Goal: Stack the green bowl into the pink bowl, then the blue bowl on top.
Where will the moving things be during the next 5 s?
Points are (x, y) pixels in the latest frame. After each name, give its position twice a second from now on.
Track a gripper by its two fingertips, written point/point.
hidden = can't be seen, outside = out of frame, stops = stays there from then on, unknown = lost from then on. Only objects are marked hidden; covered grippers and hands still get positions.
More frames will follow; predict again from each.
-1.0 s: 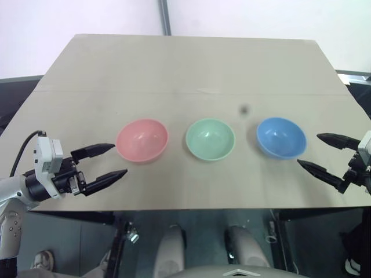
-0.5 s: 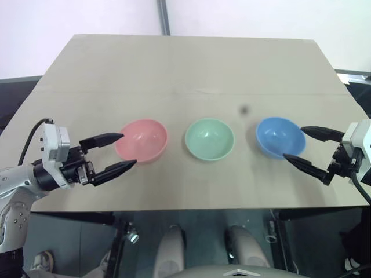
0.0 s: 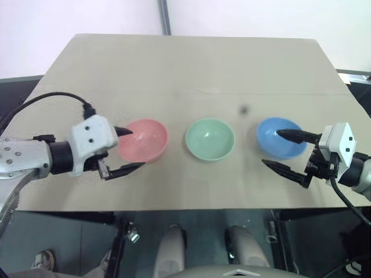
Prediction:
pink bowl: (143, 141) (143, 141) (149, 145) (170, 154) (191, 139) (190, 140) (188, 140) stops
green bowl: (210, 140) (210, 140) (210, 140) (215, 138) (237, 127) (238, 126) (240, 124) (241, 122) (199, 120) (193, 134) (187, 138)
blue bowl: (282, 138) (282, 138) (282, 138) (282, 138) (282, 138) (284, 138) (287, 139) (292, 141) (290, 141) (291, 142) (294, 141)
left gripper: (133, 132)/(146, 163) (135, 151)/(144, 180) (144, 153)/(142, 175) (160, 165)/(163, 181) (181, 151)/(178, 158) (167, 143)/(171, 157) (152, 134)/(164, 156) (140, 130)/(158, 156) (134, 138)/(151, 163) (131, 140)/(147, 166) (148, 130)/(163, 156)
right gripper: (277, 132)/(261, 160) (276, 134)/(261, 161) (278, 136)/(262, 163) (281, 136)/(264, 164) (288, 137)/(268, 164) (269, 138)/(255, 157) (249, 139)/(241, 150) (233, 138)/(230, 144) (198, 142)/(194, 149) (196, 126)/(194, 148) (275, 130)/(264, 145)

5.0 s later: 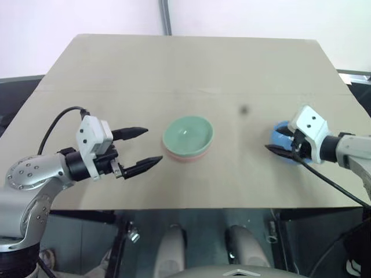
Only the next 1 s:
blue bowl: (294, 141) (291, 135) (236, 117)
left gripper: (148, 130)/(163, 156) (157, 144)/(163, 178) (150, 151)/(153, 184)
right gripper: (275, 130)/(264, 145) (275, 142)/(270, 146) (227, 130)/(222, 137)

